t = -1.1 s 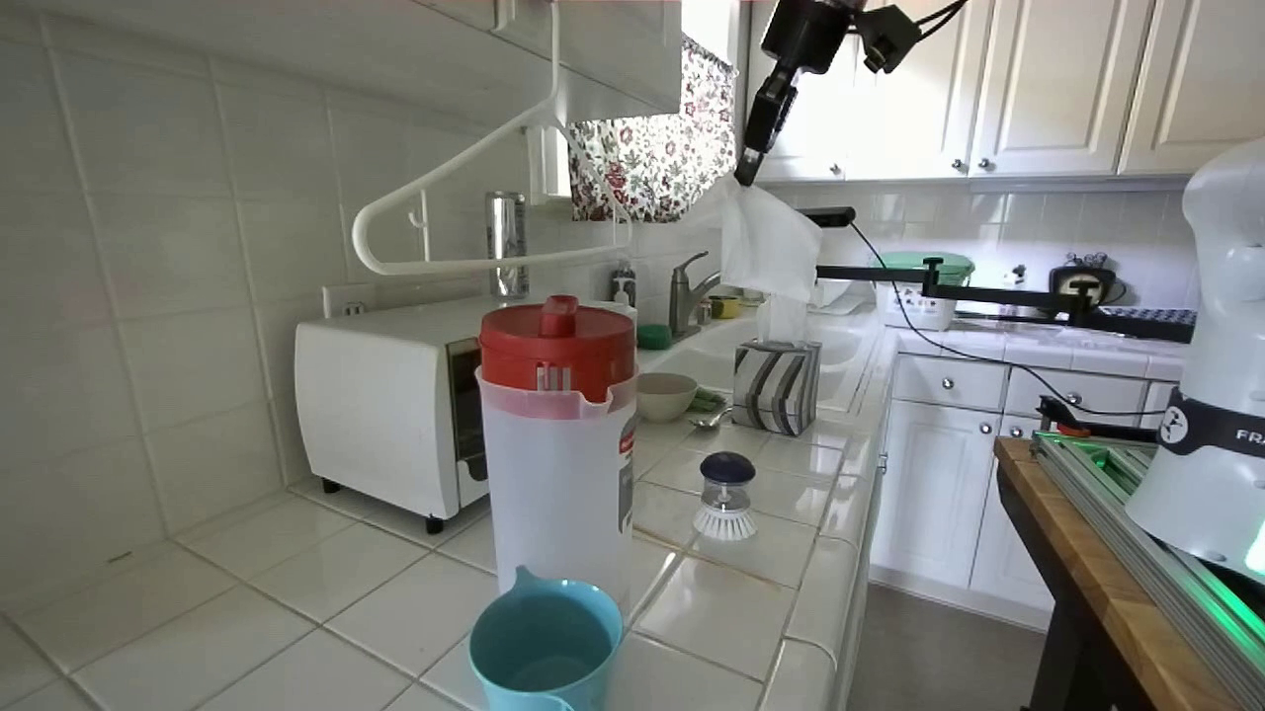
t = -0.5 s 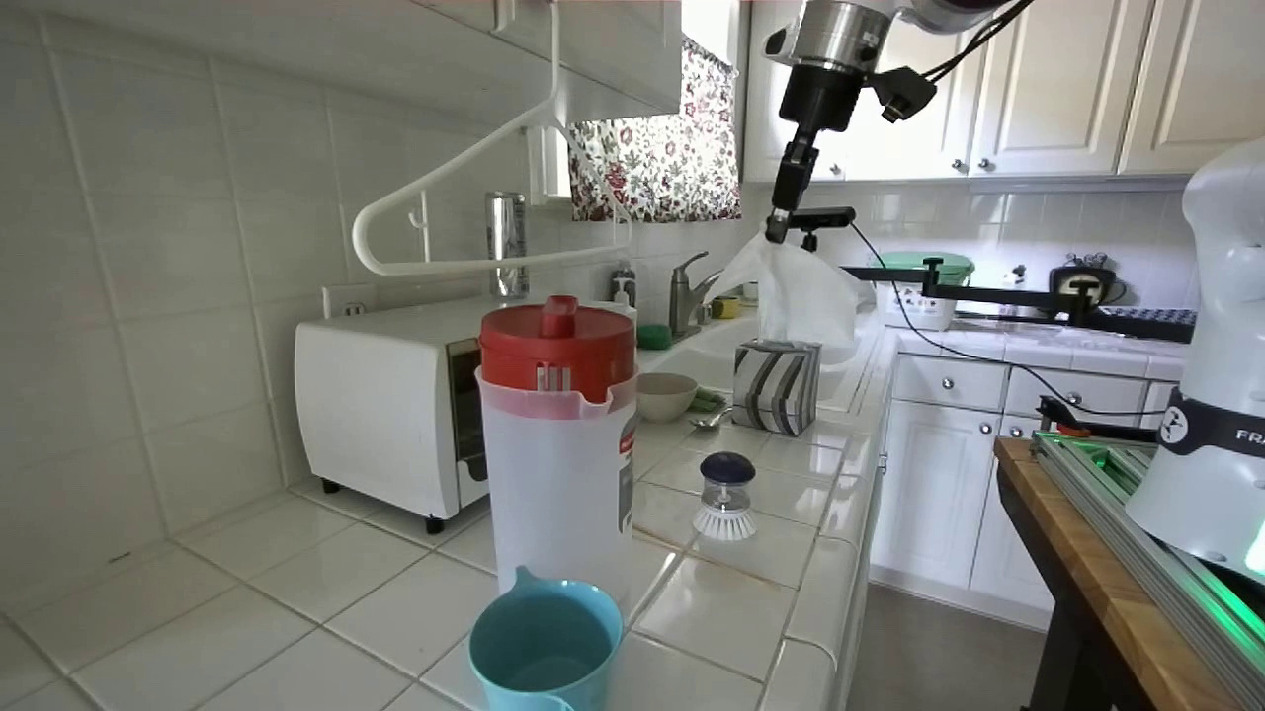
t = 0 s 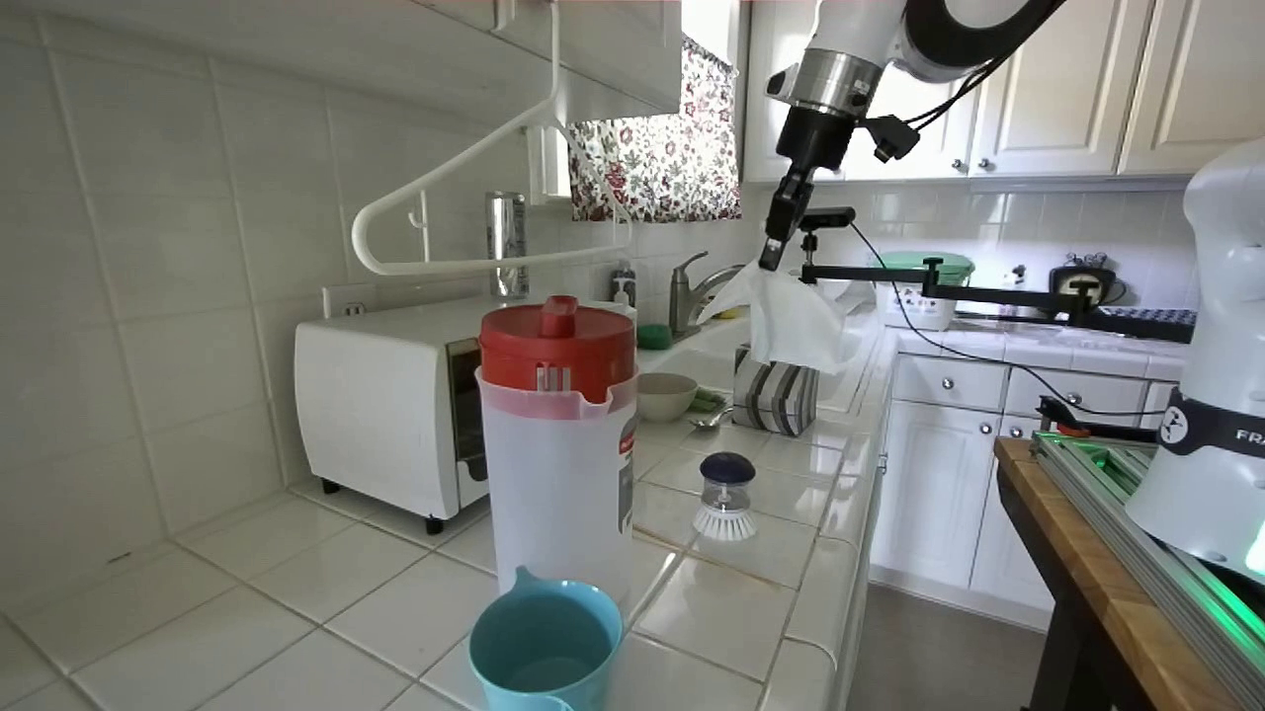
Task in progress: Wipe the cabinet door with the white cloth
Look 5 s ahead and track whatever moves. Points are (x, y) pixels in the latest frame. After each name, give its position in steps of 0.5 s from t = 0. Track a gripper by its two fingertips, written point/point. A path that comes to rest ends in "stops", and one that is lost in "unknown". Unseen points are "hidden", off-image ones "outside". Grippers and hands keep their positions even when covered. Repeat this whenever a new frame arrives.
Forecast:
white tissue: (789, 314) (776, 323) (776, 326) (776, 328) (777, 330) (770, 374) (766, 440) (777, 460) stops
gripper: (767, 267)/(767, 267) (757, 279)/(757, 279) (757, 284)/(756, 284) (757, 284)/(756, 284) (757, 284)/(756, 284) (757, 284)/(756, 285) (759, 281)/(755, 285) (760, 268)/(752, 271) (795, 260)/(787, 259) (803, 265)/(797, 265) (814, 278)/(813, 275)

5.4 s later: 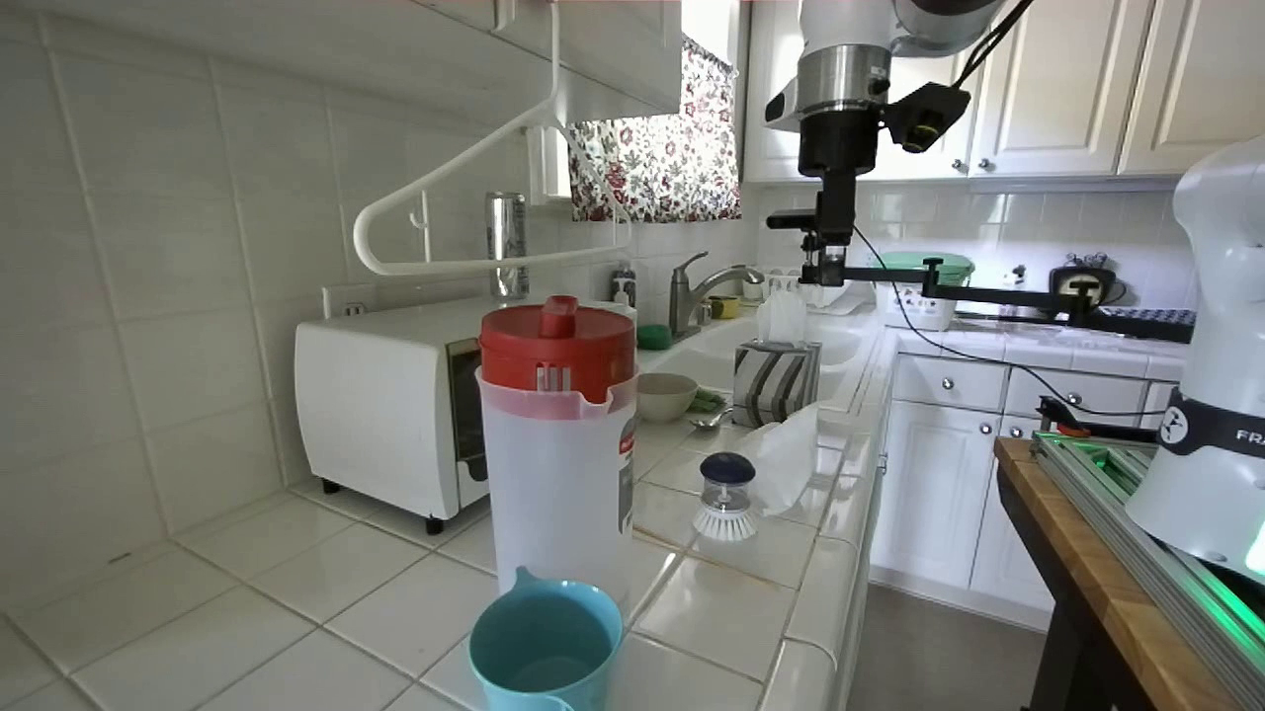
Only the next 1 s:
gripper: (826, 284)/(831, 287) (822, 276)/(821, 285) (810, 273)/(802, 278)

